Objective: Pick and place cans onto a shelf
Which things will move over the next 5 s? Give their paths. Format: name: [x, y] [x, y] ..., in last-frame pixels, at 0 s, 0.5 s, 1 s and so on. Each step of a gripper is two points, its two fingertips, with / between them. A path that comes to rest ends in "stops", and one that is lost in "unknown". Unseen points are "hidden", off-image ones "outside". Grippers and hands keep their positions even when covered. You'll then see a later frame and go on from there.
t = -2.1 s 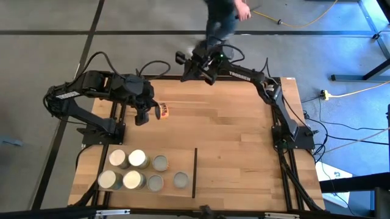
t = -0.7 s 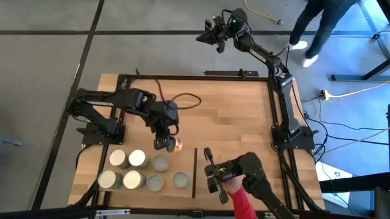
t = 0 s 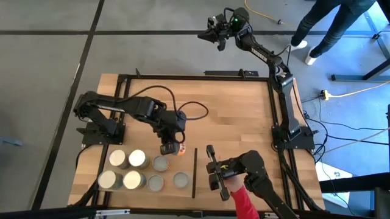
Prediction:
small orange-labelled can: [179, 149] [181, 156] [180, 159] [177, 162] stops
robot's left gripper: [173, 142]/[173, 142] [177, 149]/[177, 149] [177, 152]/[177, 152] [176, 154]/[176, 155] [182, 143]/[182, 144] [182, 120]/[182, 121] [166, 100]/[166, 102] [149, 98]/[149, 100] [129, 101]/[129, 102] [109, 94]/[108, 95] [113, 98]/[113, 100]
robot's right gripper: [198, 36]/[198, 36] [198, 36]/[198, 36] [198, 36]/[198, 36] [198, 36]/[198, 36] [199, 39]/[199, 39] [213, 39]/[212, 39] [220, 37]/[220, 37] [239, 36]/[239, 36] [262, 63]/[262, 63] [268, 78]/[268, 78] [267, 86]/[266, 85]

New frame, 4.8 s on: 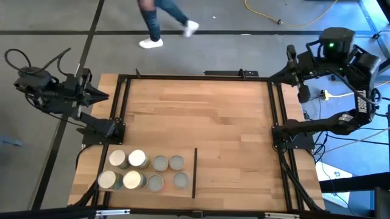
robot's left gripper: [110, 96]/[110, 98] [115, 100]/[115, 102] [110, 102]/[110, 103] [115, 109]/[114, 111] [128, 119]/[128, 120] [144, 127]/[143, 128] [152, 132]/[151, 133] stops
robot's right gripper: [267, 79]/[267, 78] [265, 97]/[265, 96] [265, 107]/[265, 107] [257, 108]/[257, 108] [251, 110]/[251, 110] [246, 116]/[246, 115] [243, 122]/[243, 122] [241, 125]/[241, 125] [240, 122]/[240, 121] stops

